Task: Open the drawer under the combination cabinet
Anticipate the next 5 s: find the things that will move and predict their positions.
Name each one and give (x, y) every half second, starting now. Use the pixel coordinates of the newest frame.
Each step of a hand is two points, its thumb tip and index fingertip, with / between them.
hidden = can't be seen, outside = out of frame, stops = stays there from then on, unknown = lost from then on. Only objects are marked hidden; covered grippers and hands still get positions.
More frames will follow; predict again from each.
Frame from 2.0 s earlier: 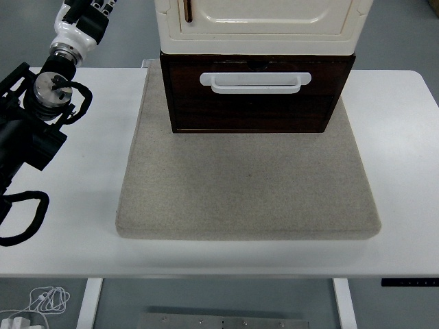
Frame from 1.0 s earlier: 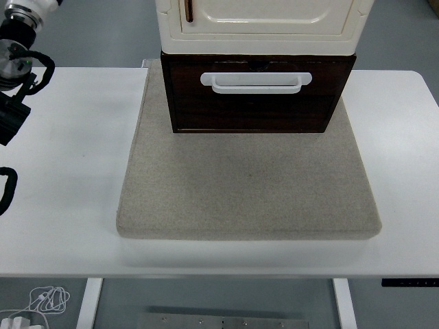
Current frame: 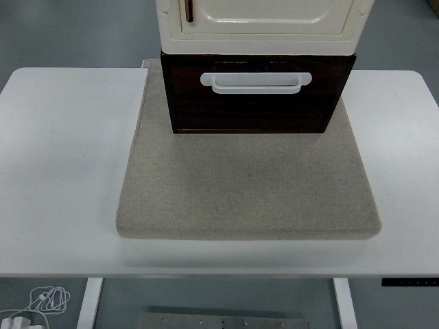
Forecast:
black and white robot hand: outside outside outside (278, 61)/(324, 13) (227, 106)/(285, 54) (224, 109)/(270, 66) (237, 110)/(276, 67) (246, 114)/(282, 70) (246, 117)/(279, 73) (246, 120)/(277, 77) (248, 124)/(279, 81)

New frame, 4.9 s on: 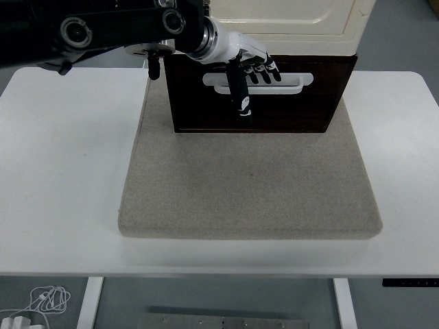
dark wooden drawer with white handle: (257, 80) (257, 80) (257, 80) (257, 82) (257, 84) (258, 86) (258, 88) (259, 90) (259, 92) stops
black and white robot hand: (248, 123)/(279, 80) (251, 126)/(283, 84) (247, 126)/(279, 84) (248, 129)/(280, 88) (247, 132)/(281, 92) (246, 136)/(281, 97) (244, 139)/(283, 102) (245, 143)/(285, 106) (244, 146)/(285, 111) (244, 150)/(287, 115) (246, 151)/(289, 117)

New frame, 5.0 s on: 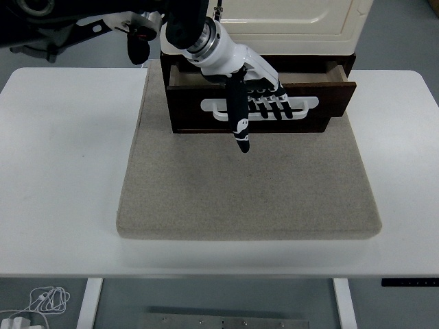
black and white robot hand: (246, 151)/(289, 117) (252, 139)/(294, 102) (253, 141)/(293, 103) (251, 143)/(293, 106) (251, 145)/(293, 108) (251, 148)/(292, 112) (250, 154)/(293, 119) (255, 152)/(301, 116) (289, 108)/(350, 58) outside outside

